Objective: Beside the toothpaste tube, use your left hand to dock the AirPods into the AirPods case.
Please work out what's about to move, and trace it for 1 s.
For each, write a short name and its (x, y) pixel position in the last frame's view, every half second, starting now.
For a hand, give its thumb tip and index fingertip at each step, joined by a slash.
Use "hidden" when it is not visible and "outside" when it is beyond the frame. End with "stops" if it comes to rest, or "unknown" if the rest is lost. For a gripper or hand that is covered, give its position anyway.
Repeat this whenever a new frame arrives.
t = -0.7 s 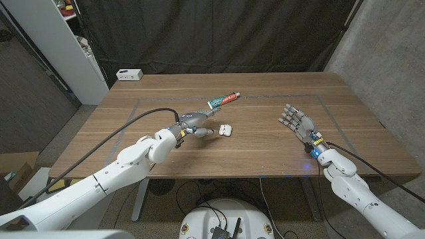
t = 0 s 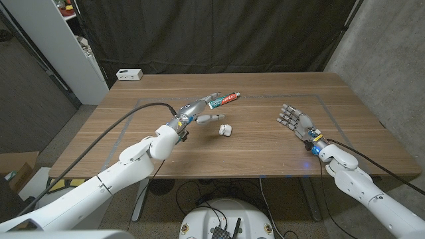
left robot hand: (224, 116)/(220, 94) (221, 104)/(216, 88) (222, 107)/(216, 92)
right robot hand: (296, 113)/(284, 105) (292, 109)/(280, 104) (290, 104)/(278, 99)

